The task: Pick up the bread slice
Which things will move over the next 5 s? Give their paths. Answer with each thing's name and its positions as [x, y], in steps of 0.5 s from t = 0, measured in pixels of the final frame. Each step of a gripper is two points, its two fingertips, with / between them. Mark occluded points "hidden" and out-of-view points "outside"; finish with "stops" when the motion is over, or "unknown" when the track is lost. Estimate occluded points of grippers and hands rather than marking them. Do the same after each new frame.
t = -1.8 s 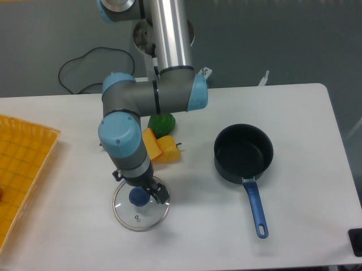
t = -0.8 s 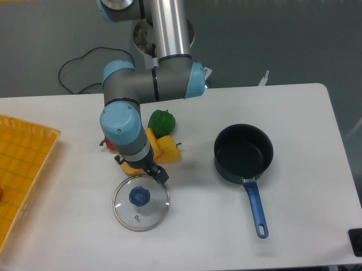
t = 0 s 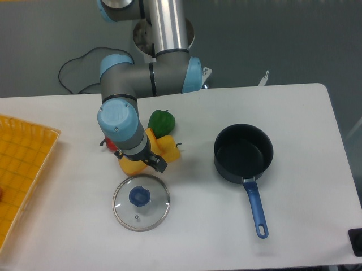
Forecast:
bread slice: [140, 152] [140, 152] [140, 152] [140, 152] [140, 152] [140, 152] [138, 151] [136, 151] [140, 149] [146, 147] [153, 143]
gripper: [158, 167]/[133, 152] [155, 169]/[131, 154] [156, 165]/[132, 151] [156, 167]/[132, 154] [155, 167]/[131, 153] [153, 166]/[129, 152] [150, 165]/[134, 155] [141, 163]/[139, 162] [139, 163]/[139, 163] [141, 167]/[141, 167] [154, 149]/[154, 149]

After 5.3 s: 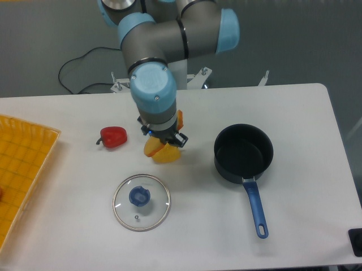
bread slice: [164, 134] [179, 124] [190, 122] [197, 122] [204, 123] [215, 126] [227, 134] [237, 140] [239, 142] [240, 144] [240, 146]
gripper: [165, 140]/[165, 140] [182, 129]/[182, 129] [190, 128]/[190, 128] [198, 127]/[198, 127] [204, 130]/[204, 130] [219, 130]/[219, 130] [232, 136]/[232, 136] [242, 144]/[242, 144] [245, 146]/[245, 146] [243, 147]/[243, 147] [241, 149]/[241, 149]

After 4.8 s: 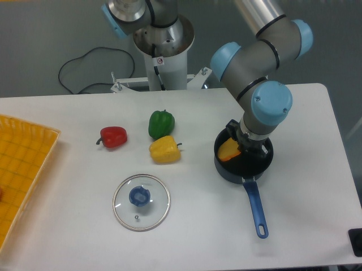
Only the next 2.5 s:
bread slice: [240, 145] [240, 148] [241, 150] [244, 155] [244, 157] [243, 159]
gripper: [241, 148]/[241, 148] [243, 153]/[243, 153] [244, 155]/[244, 155] [245, 157]/[241, 154] [264, 167]/[238, 147] [266, 161]/[240, 142]

